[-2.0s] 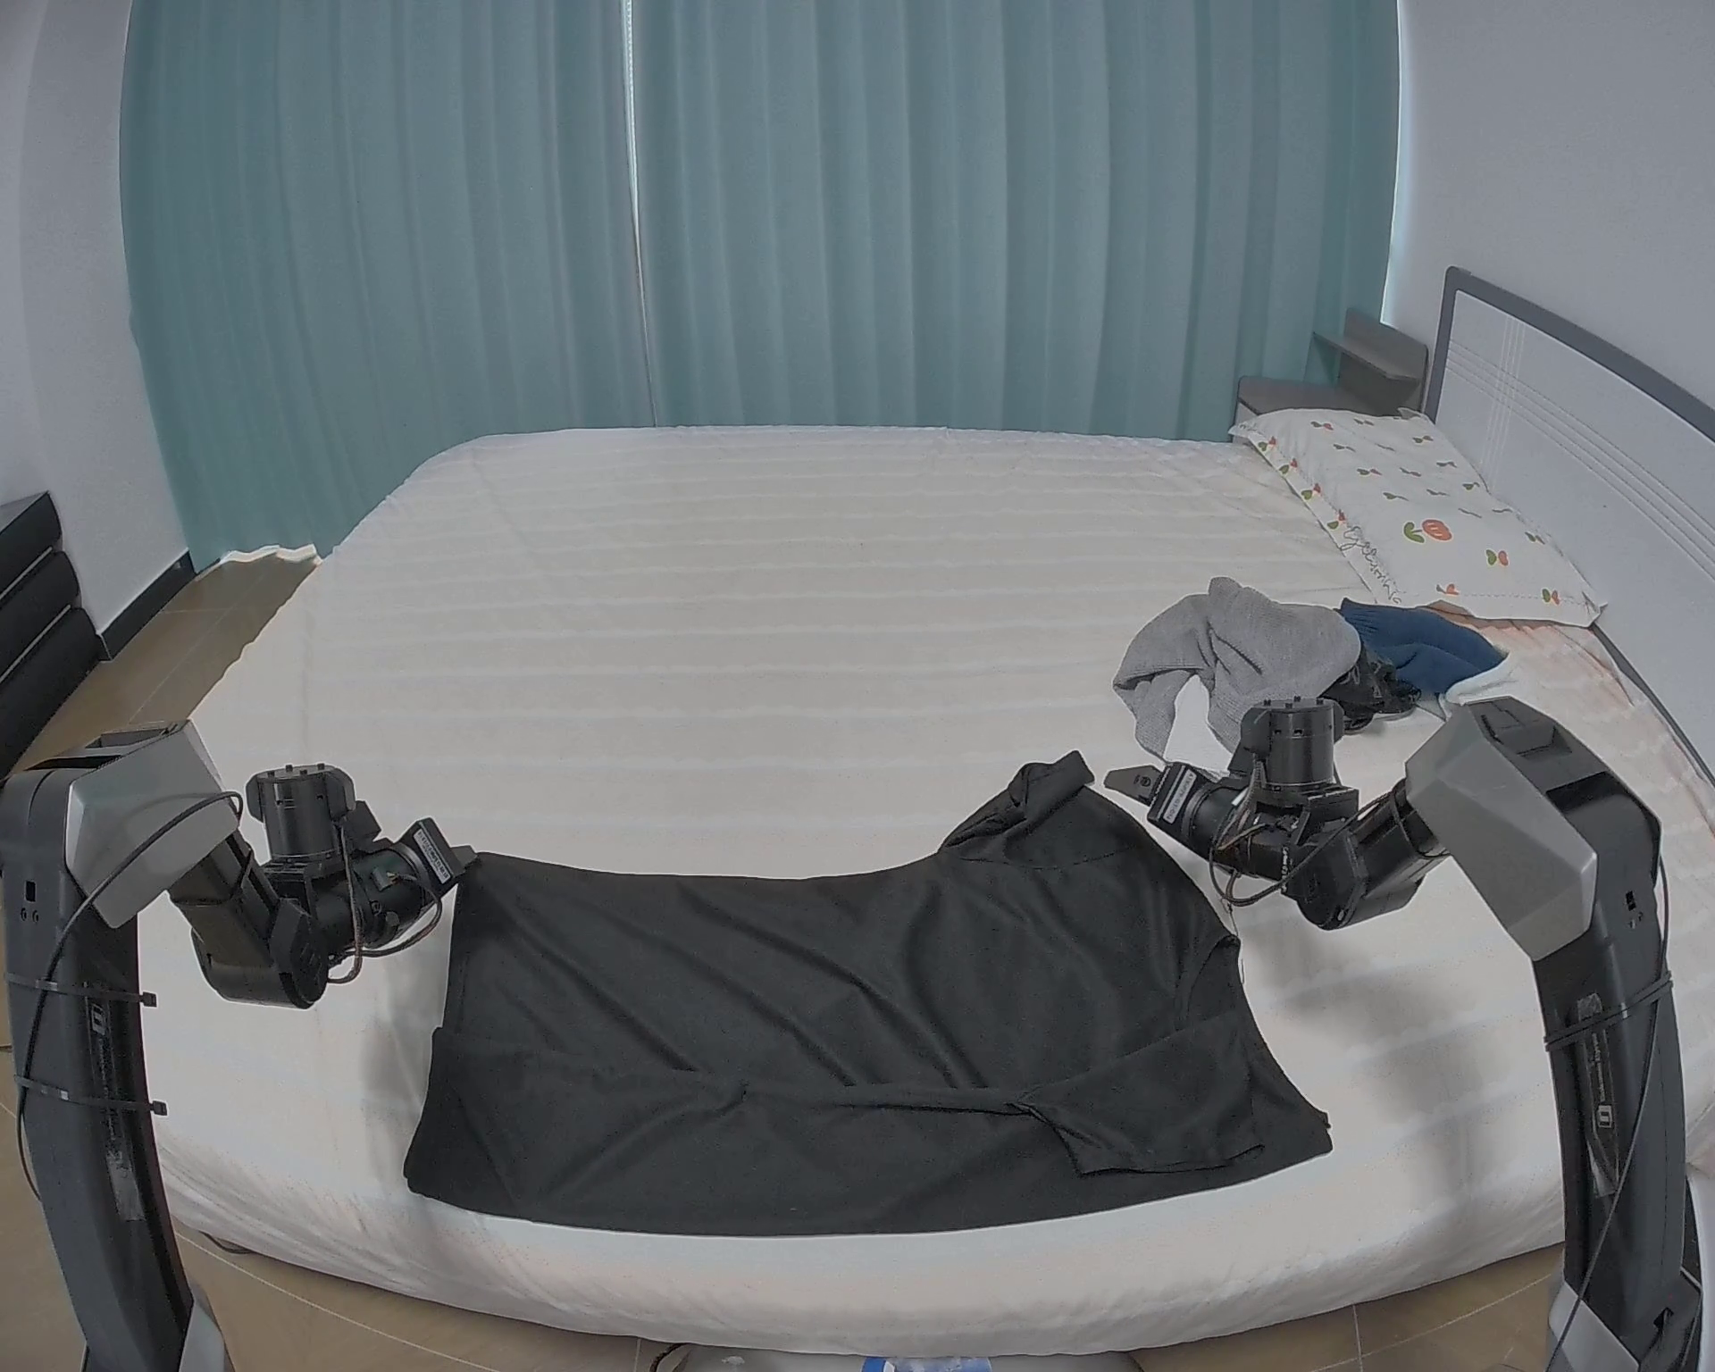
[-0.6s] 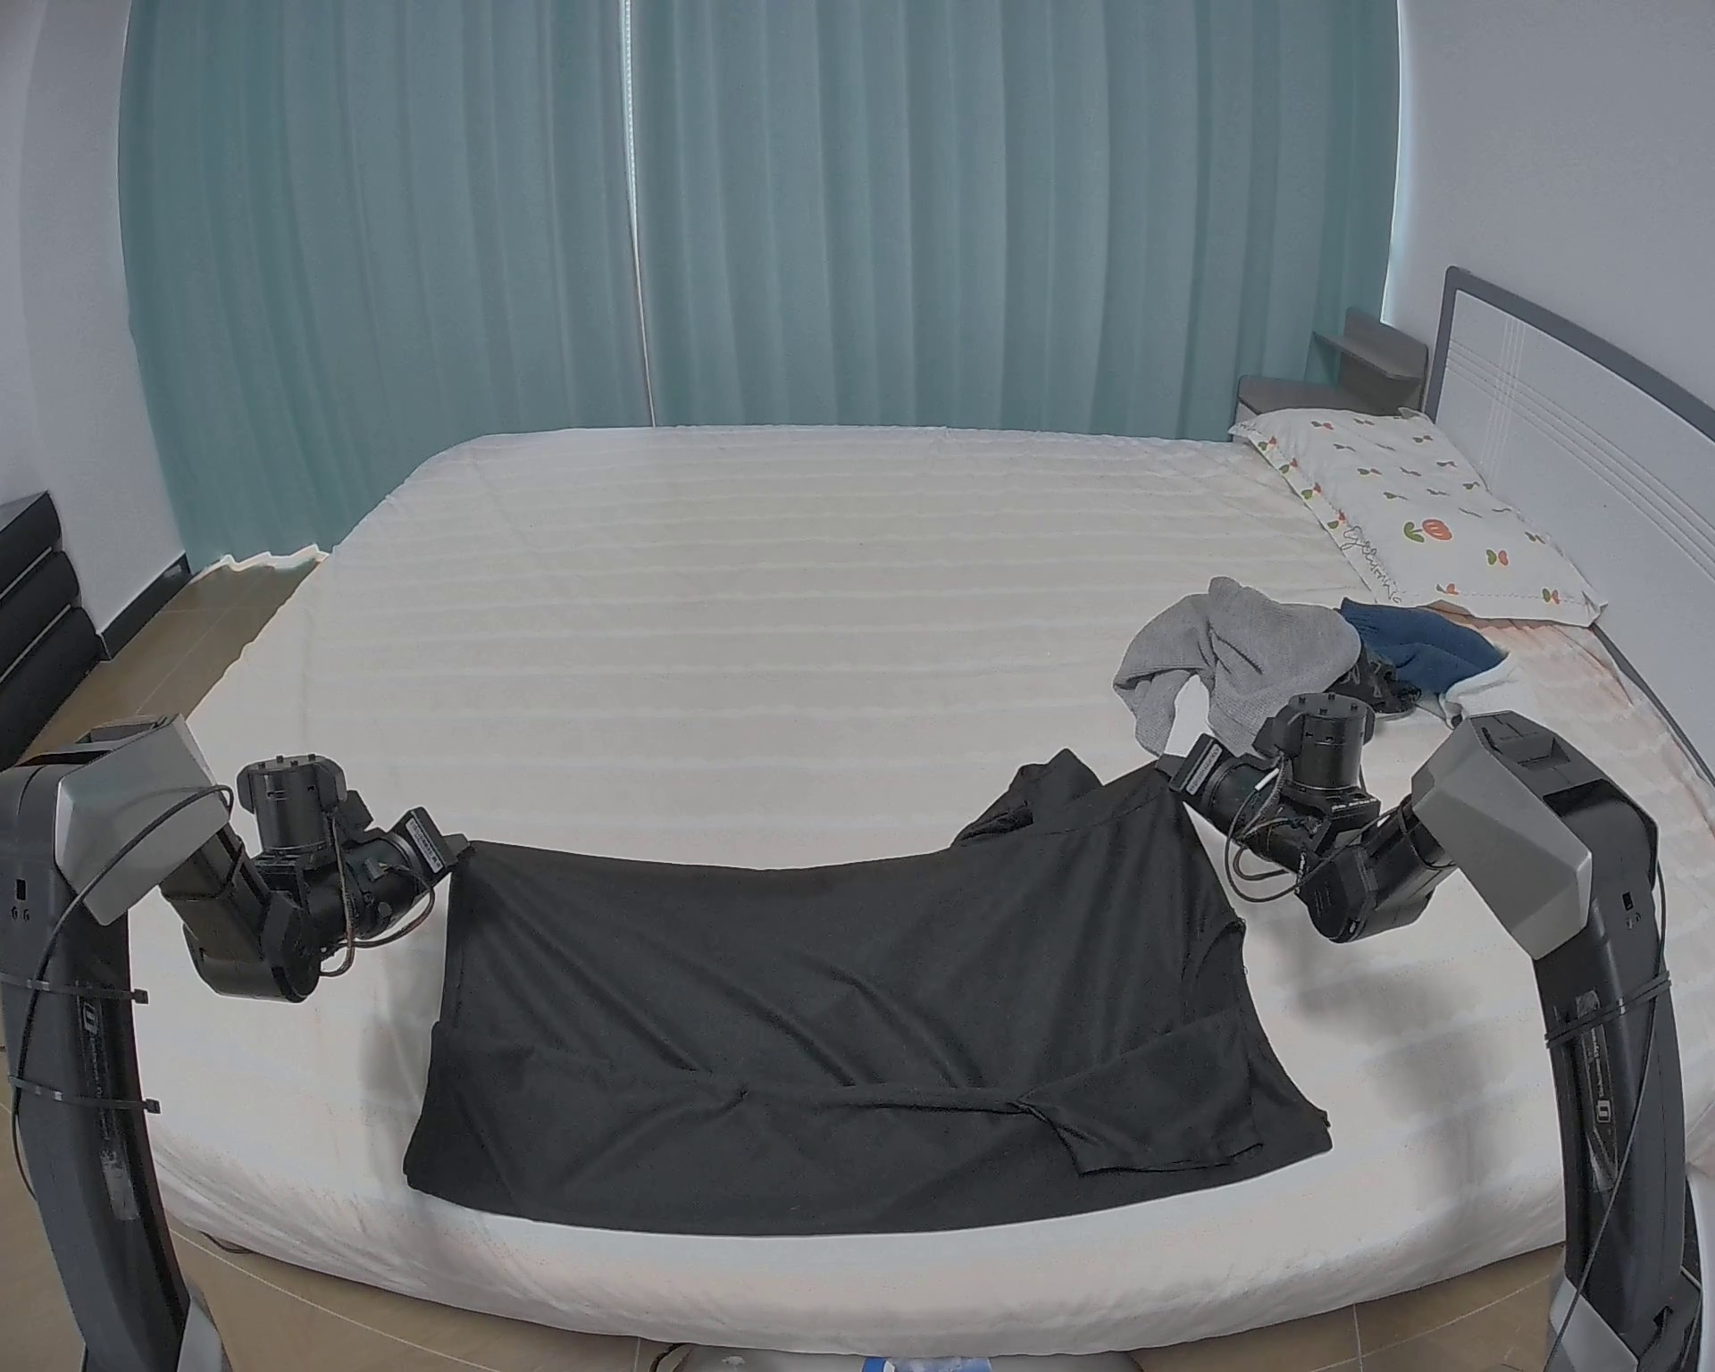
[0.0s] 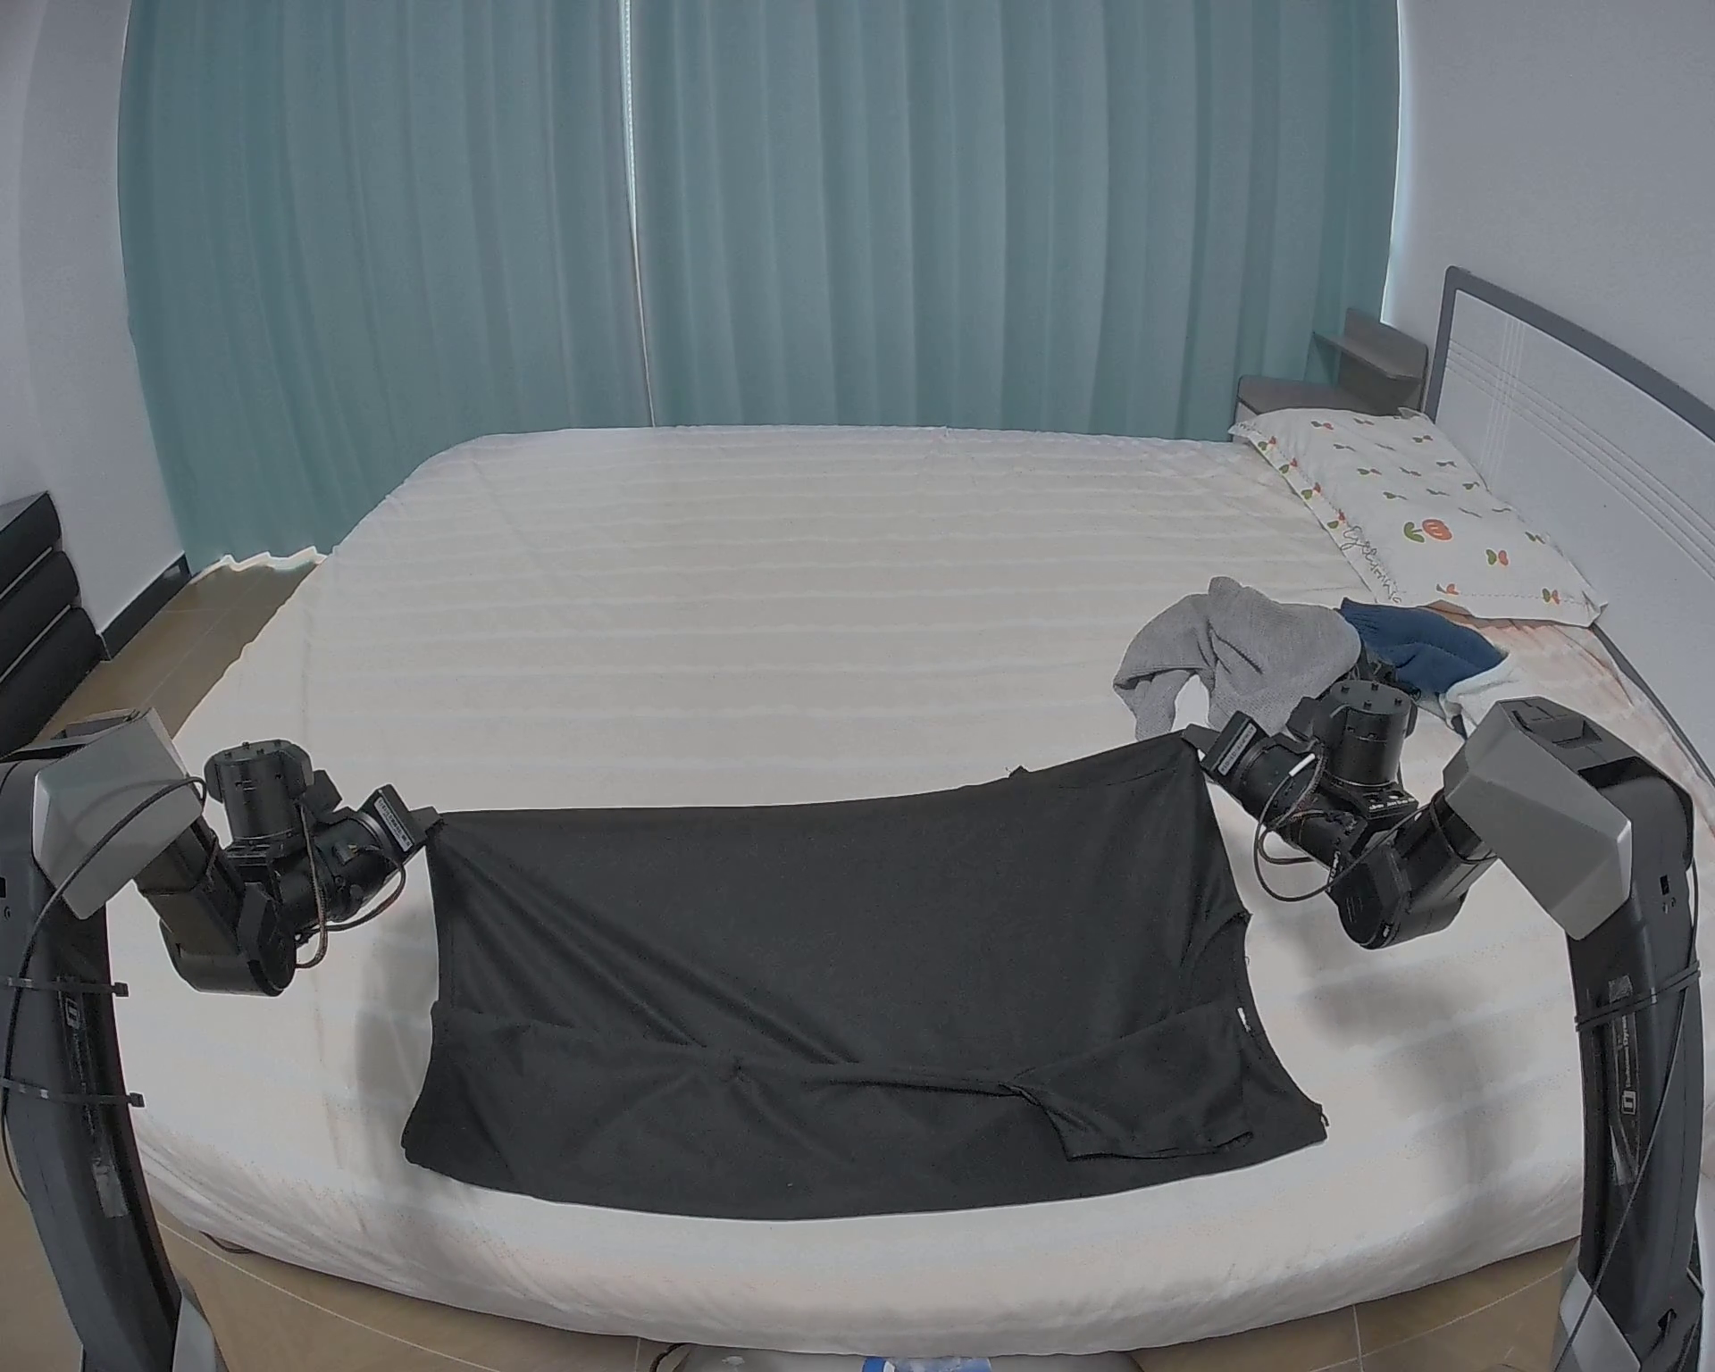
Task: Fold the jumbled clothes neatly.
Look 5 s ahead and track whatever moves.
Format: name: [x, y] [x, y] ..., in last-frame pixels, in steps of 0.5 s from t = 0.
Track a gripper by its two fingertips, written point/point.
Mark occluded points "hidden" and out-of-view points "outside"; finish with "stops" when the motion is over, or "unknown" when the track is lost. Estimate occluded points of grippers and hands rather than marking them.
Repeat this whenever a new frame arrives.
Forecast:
black T-shirt: [868, 983] [868, 989] [871, 983] [871, 994] [860, 1013] [866, 1047] [871, 1061] stops
robot's left gripper: [430, 820]/[434, 817] [433, 826]/[436, 823] [442, 815]/[445, 812] [448, 827]/[451, 824] [439, 846]/[443, 843] [422, 928]/[426, 926] [434, 1010]/[438, 1009] [418, 1037]/[466, 1025] [390, 1024]/[465, 994] [398, 942]/[463, 887] [443, 908]/[501, 832]
robot's right gripper: [1200, 720]/[1203, 723] [1195, 733]/[1198, 736] [1214, 720]/[1217, 723] [1226, 749]/[1229, 753] [1241, 796]/[1244, 798] [1256, 907]/[1259, 908] [1251, 980]/[1255, 980] [1238, 994]/[1255, 995] [1228, 901]/[1296, 926] [1211, 817]/[1273, 869] [1208, 810]/[1262, 877]

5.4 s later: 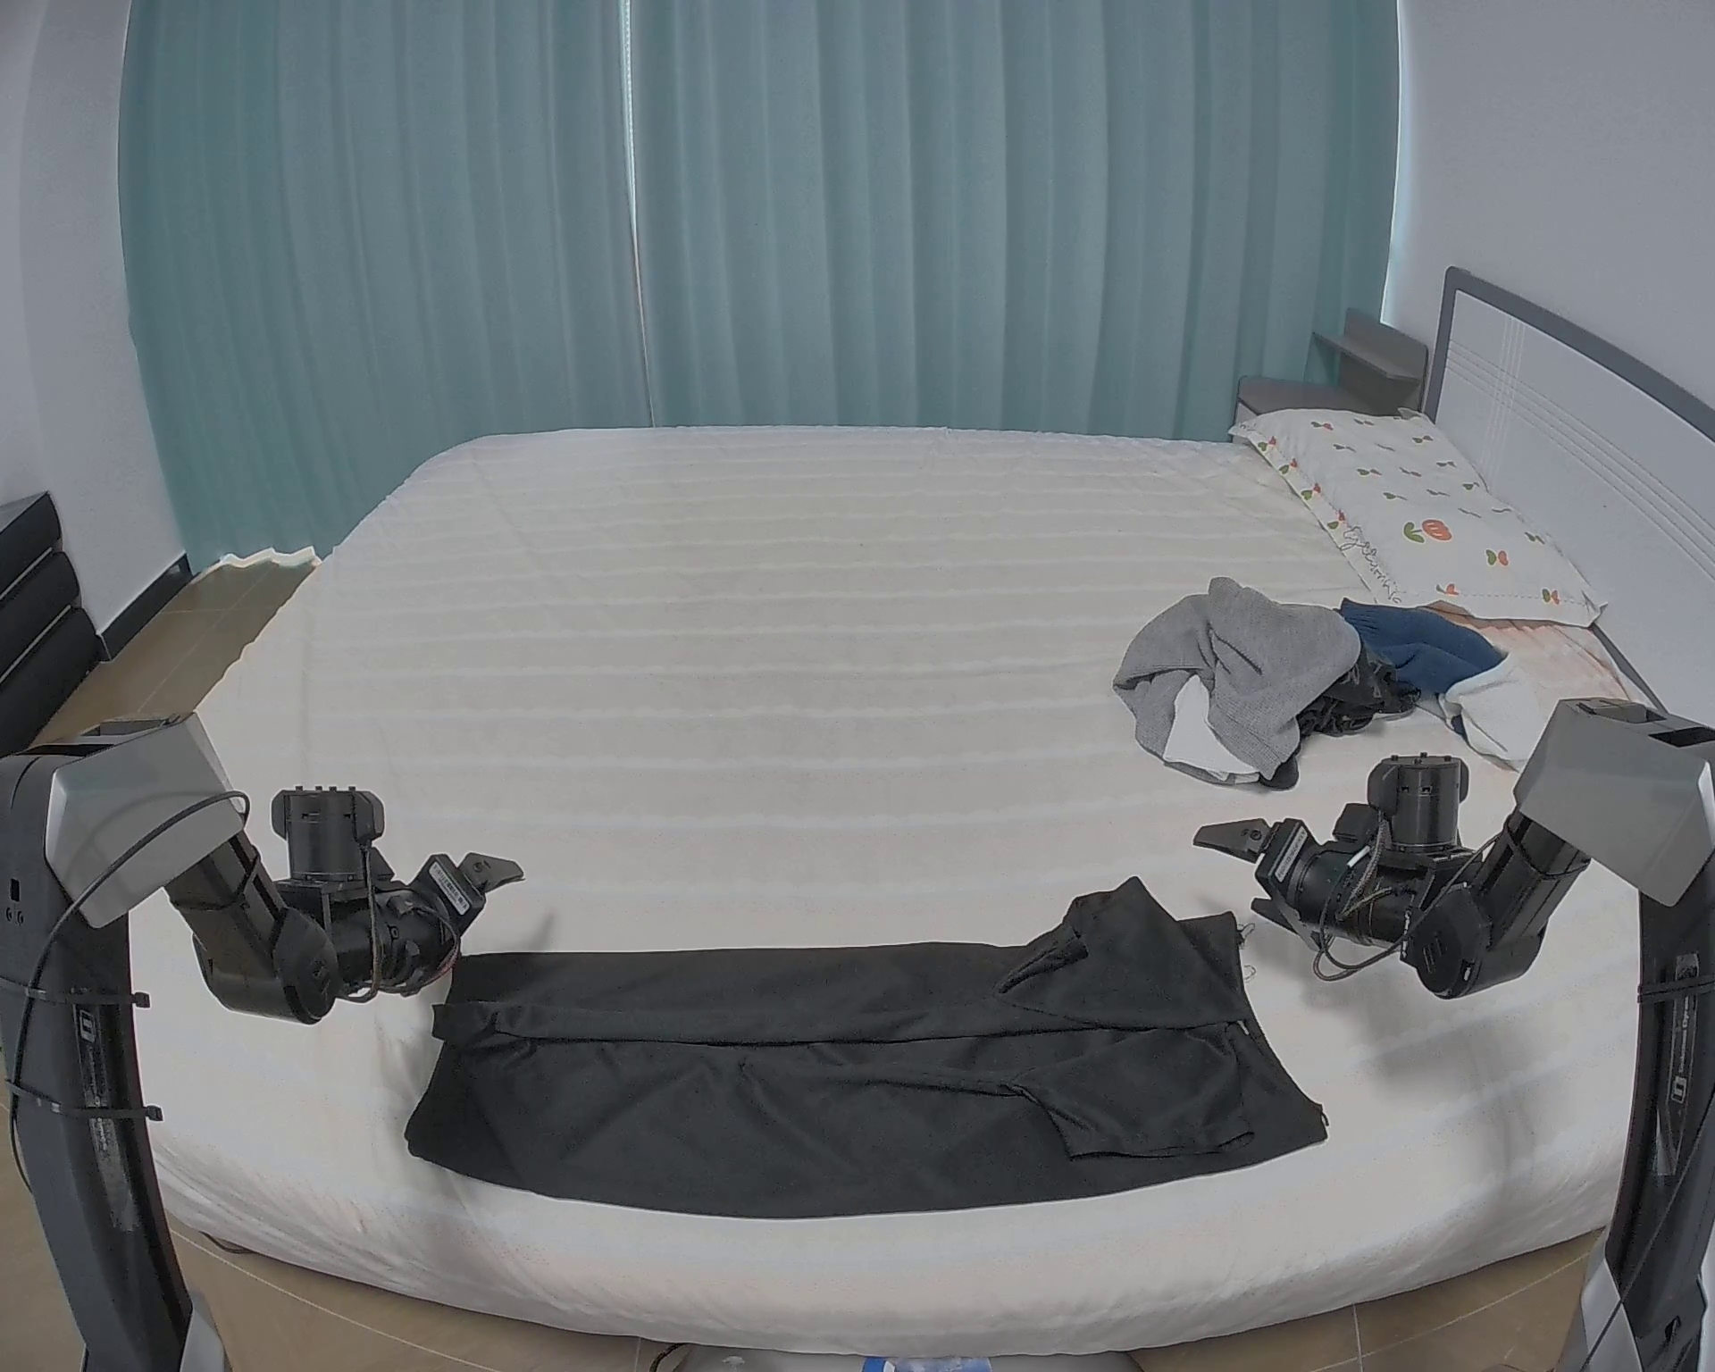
robot's left gripper: [456, 950]/[516, 875] [458, 971]/[511, 912] [458, 932]/[461, 927] [452, 929]/[456, 925] [449, 931]/[452, 926] [435, 955]/[469, 911] [425, 967]/[483, 892] stops
robot's right gripper: [1203, 826]/[1257, 892] [1204, 831]/[1258, 897] [1201, 839]/[1257, 905] [1194, 869]/[1242, 922] [1237, 872]/[1240, 876] [1211, 826]/[1265, 882] [1148, 847]/[1212, 888] [1135, 890]/[1202, 922] [1158, 929]/[1187, 942] [1210, 949]/[1213, 950] [1232, 955]/[1236, 955]

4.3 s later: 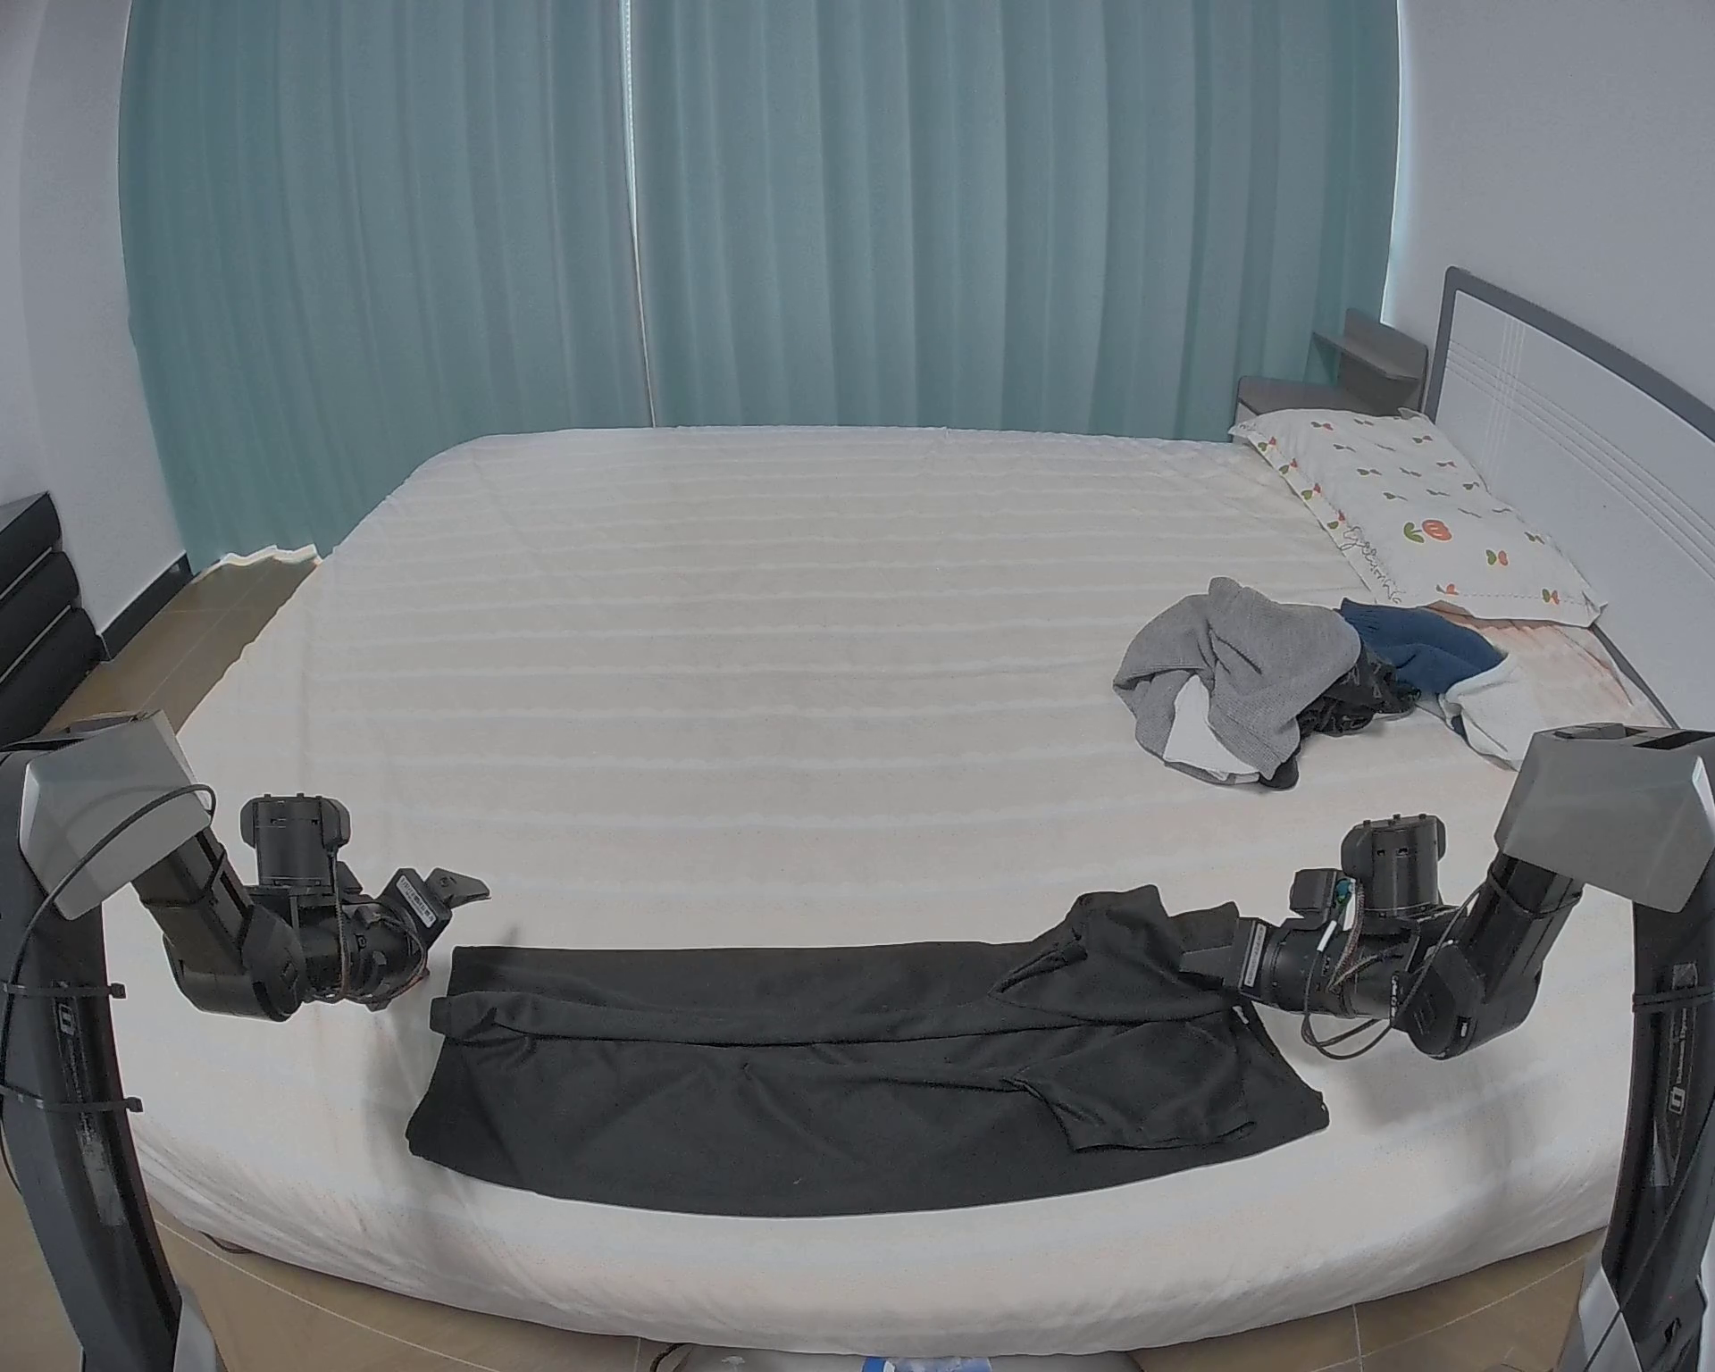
robot's left gripper: [425, 969]/[483, 894] [425, 969]/[483, 894] [425, 969]/[483, 895] [425, 968]/[483, 893] [425, 969]/[484, 895] [425, 970]/[484, 895] [425, 969]/[484, 895] [418, 961]/[475, 885] [417, 1011]/[492, 933] [431, 1041]/[510, 963] [454, 985]/[464, 973]
robot's right gripper: [1190, 948]/[1194, 950] [1231, 940]/[1234, 941] [1233, 977]/[1237, 977] [1170, 873]/[1248, 890] [1050, 915]/[1137, 944] [1004, 920]/[1094, 954] [991, 839]/[1067, 903] [1004, 836]/[1083, 902] [1093, 871]/[1171, 949] [1117, 875]/[1191, 955] [1109, 920]/[1192, 996]

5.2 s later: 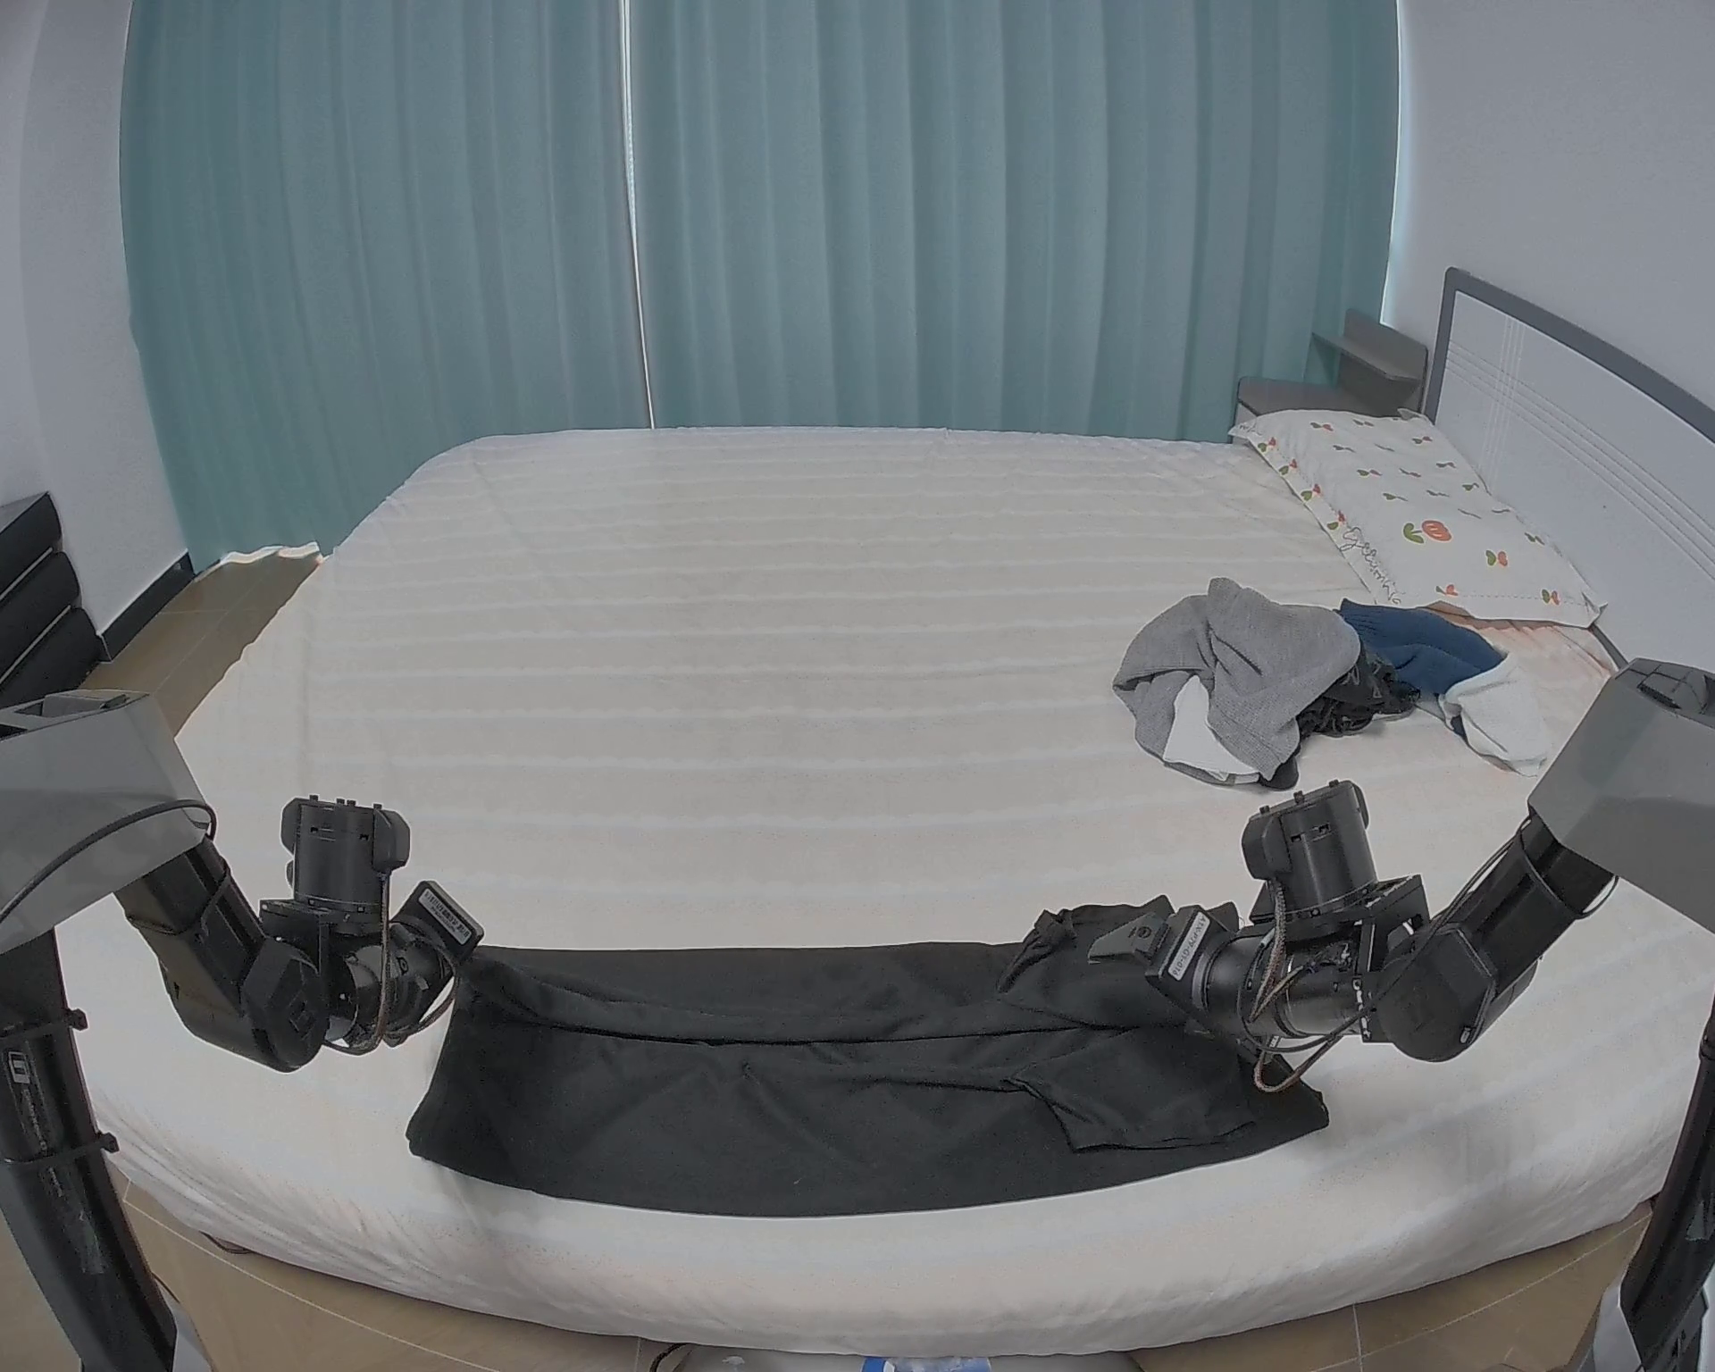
robot's left gripper: [455, 956]/[459, 951] [454, 948]/[458, 943] [452, 942]/[456, 937] [449, 937]/[452, 932] [433, 862]/[435, 856] [428, 916]/[431, 911] [441, 993]/[445, 990] [440, 1018]/[445, 1015] [398, 1036]/[479, 978] [420, 971]/[482, 893] [465, 963]/[495, 928]
robot's right gripper: [1101, 939]/[1190, 1011] [1108, 965]/[1199, 1032] [1132, 952]/[1203, 1010] [1179, 935]/[1184, 939] [1181, 796]/[1184, 801] [1194, 886]/[1198, 890] [1194, 959]/[1199, 962] [1200, 994]/[1205, 996] [1167, 935]/[1254, 981] [1205, 854]/[1278, 922] [1198, 867]/[1266, 935]

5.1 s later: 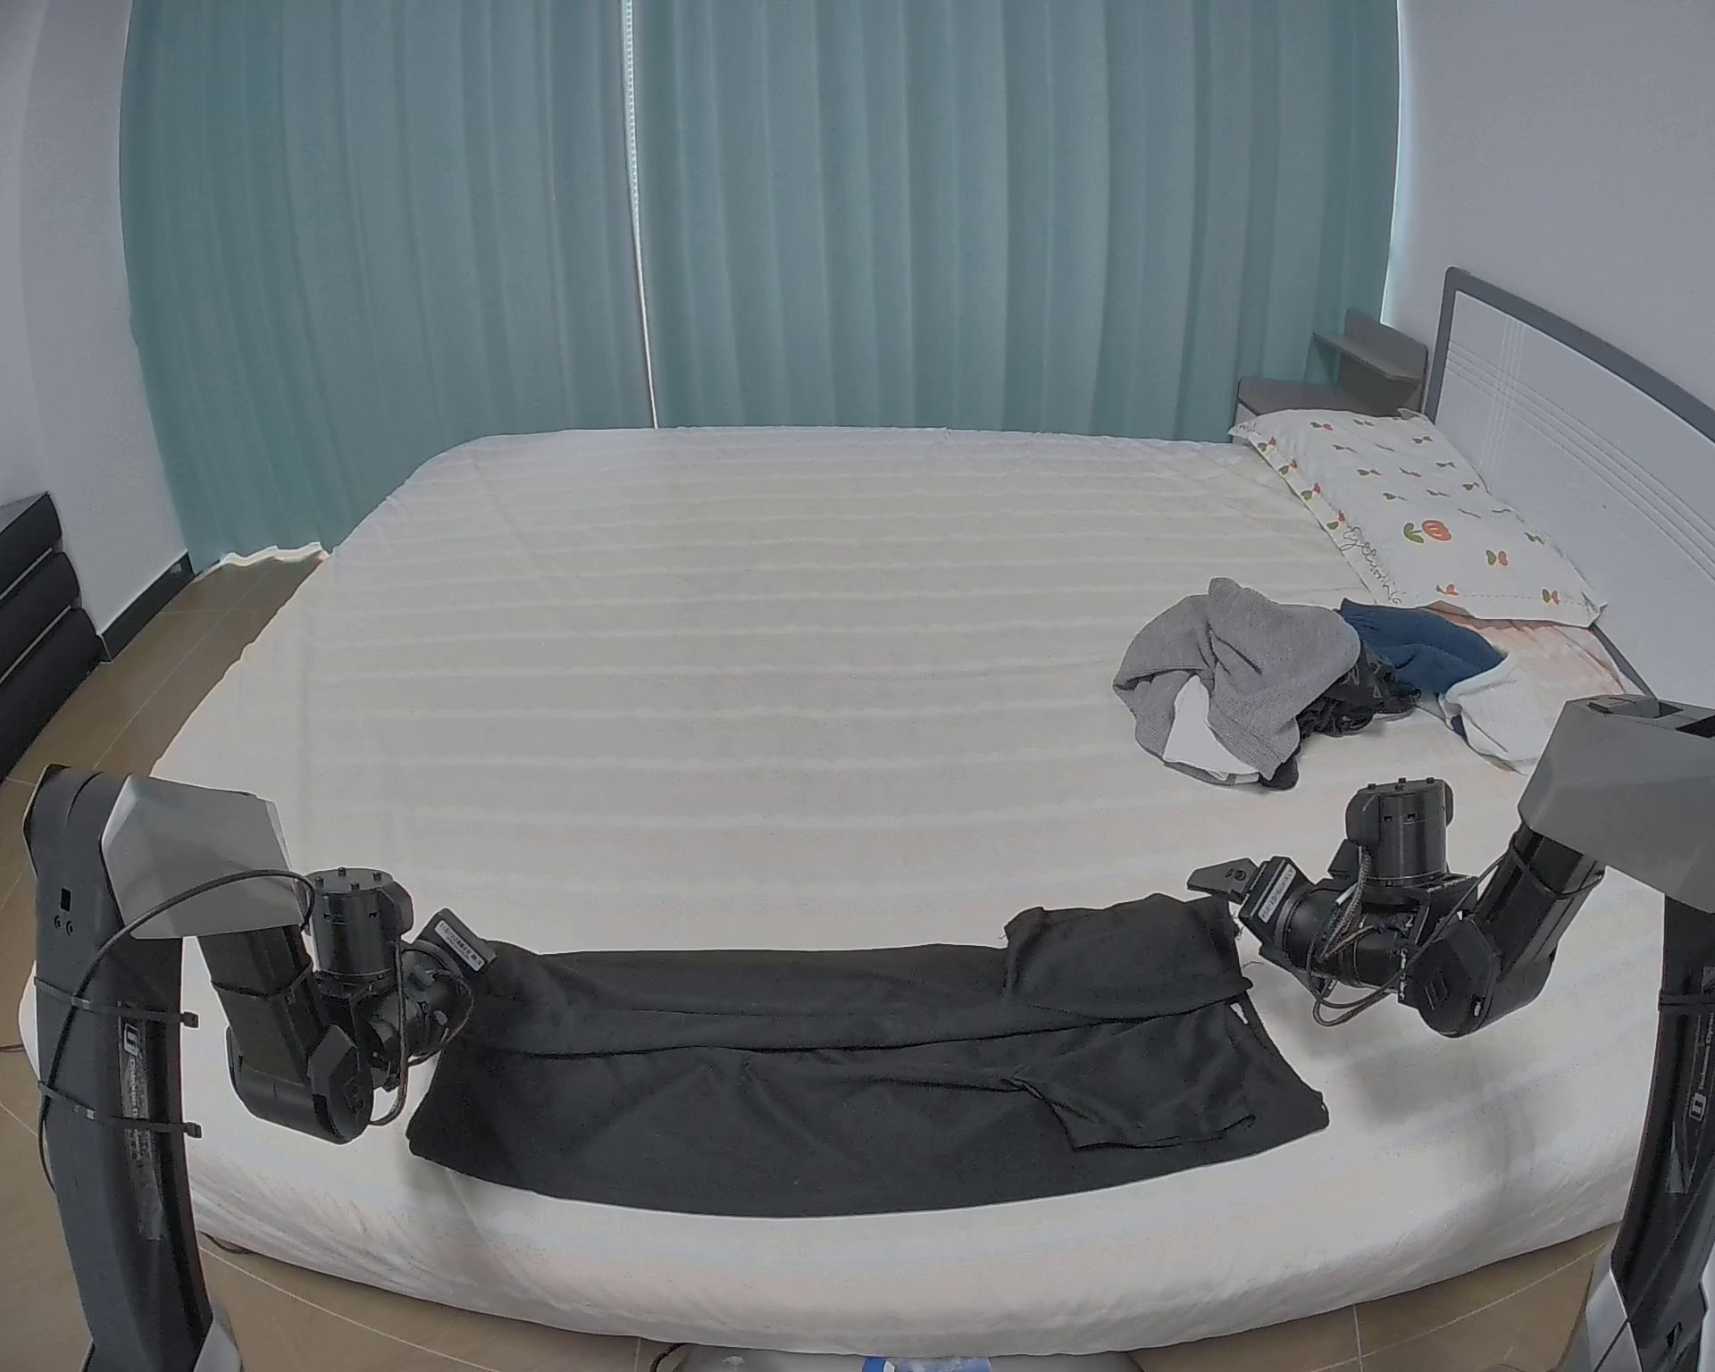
robot's left gripper: [464, 952]/[473, 941] [436, 953]/[439, 948] [437, 956]/[440, 952] [438, 960]/[441, 956] [413, 995]/[467, 914] [397, 994]/[450, 911] [407, 1010]/[469, 936] [406, 1014]/[470, 946] [411, 1019]/[486, 963] [441, 1021]/[526, 982] [439, 1047]/[531, 1017]
robot's right gripper: [1198, 869]/[1265, 937] [1190, 864]/[1253, 936] [1187, 872]/[1239, 931] [1221, 904]/[1224, 908] [1195, 831]/[1256, 899] [1157, 934]/[1230, 970] [1210, 980]/[1214, 982] [1200, 968]/[1242, 983] [1203, 865]/[1261, 932] stops

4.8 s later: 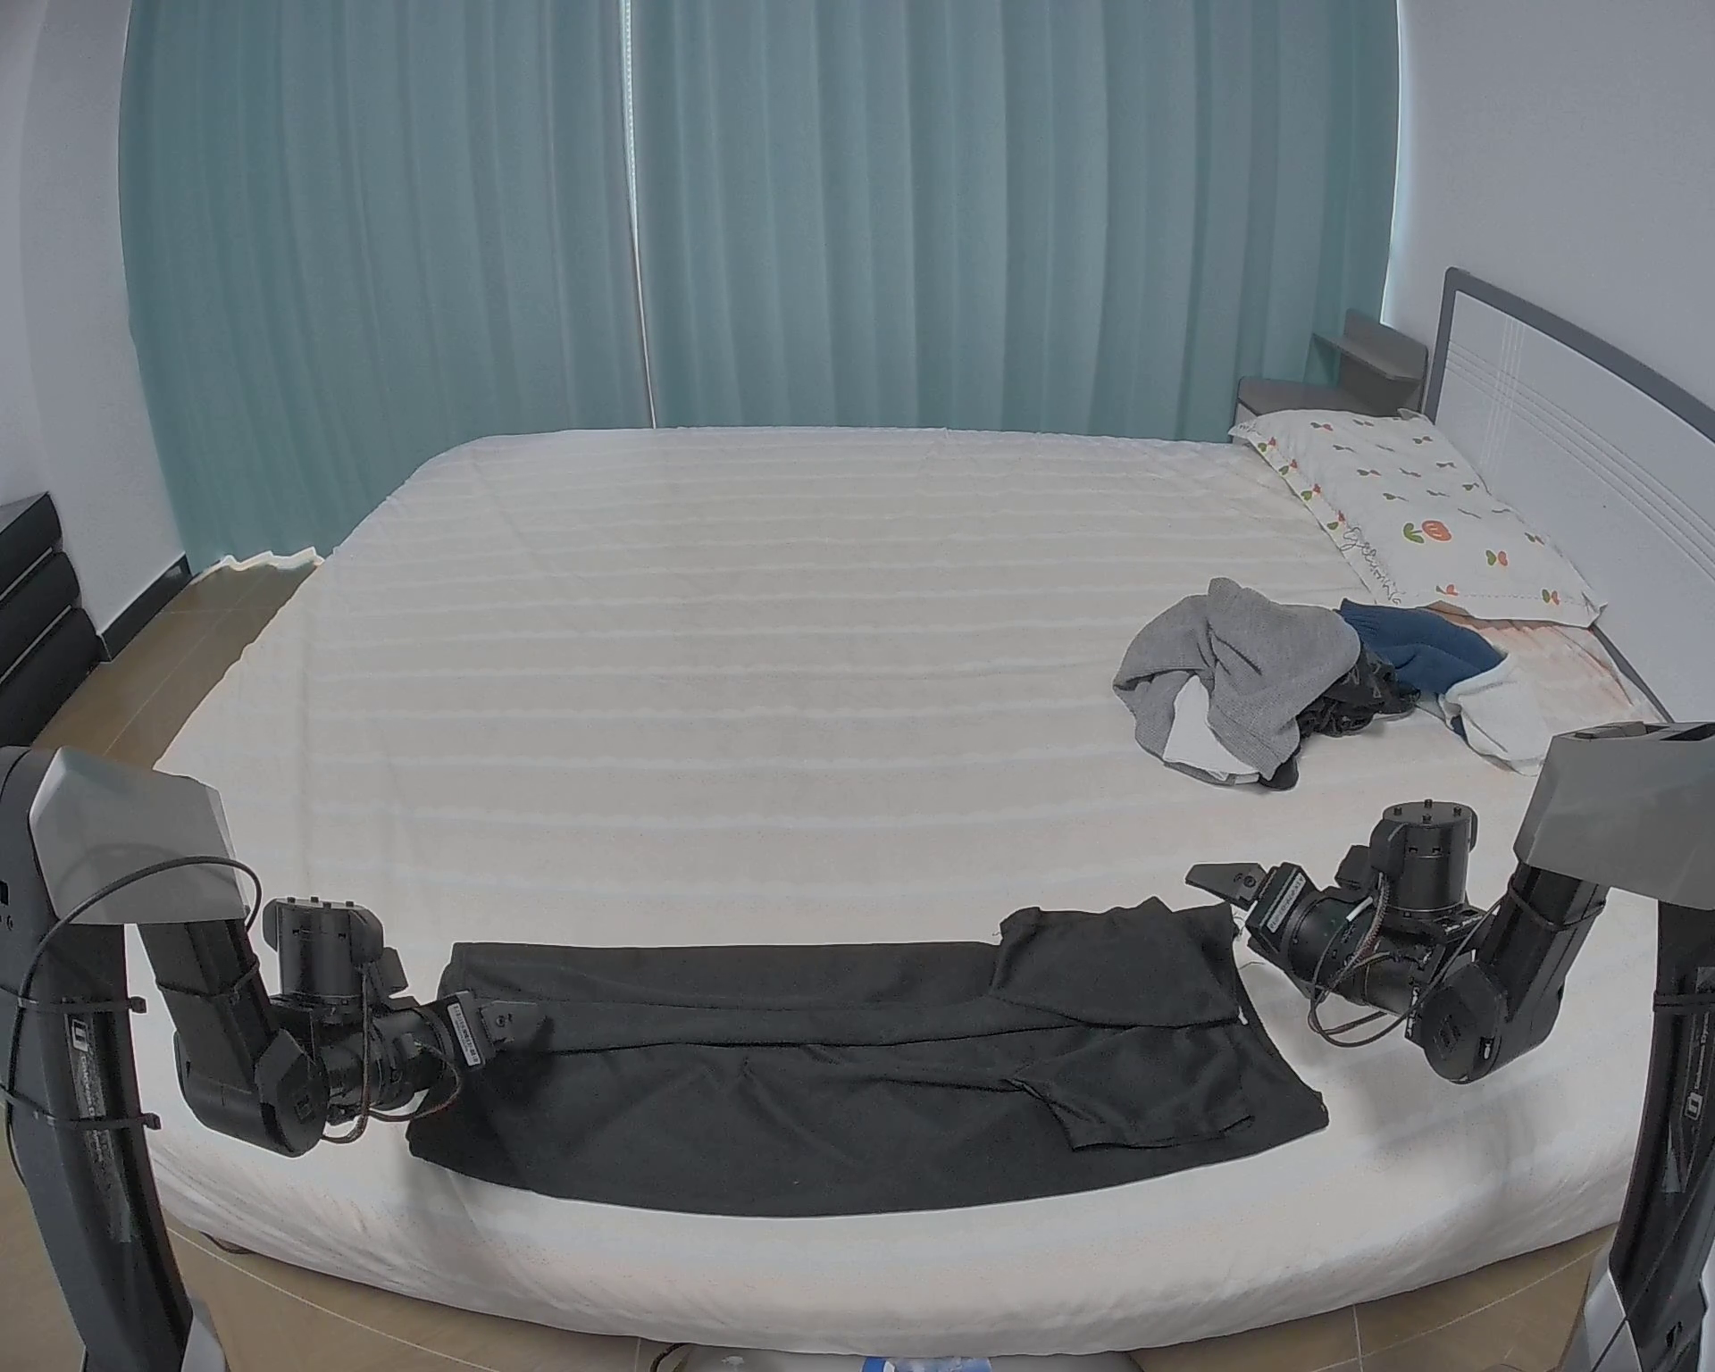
black T-shirt: [866, 1061] [866, 1061] [862, 1059] [860, 1058] [860, 1058] [860, 1057] [860, 1051] [860, 1029] [852, 1016] [835, 1013] [787, 1010]
robot's left gripper: [444, 1044]/[535, 1014] [471, 1038]/[501, 1029] [461, 1006]/[468, 1003] [440, 1006]/[469, 995] [433, 1020]/[520, 989] [468, 994]/[474, 992] [462, 988]/[468, 986] [465, 974]/[470, 972] [498, 953]/[504, 951] [561, 943]/[567, 940] [677, 908]/[684, 906]

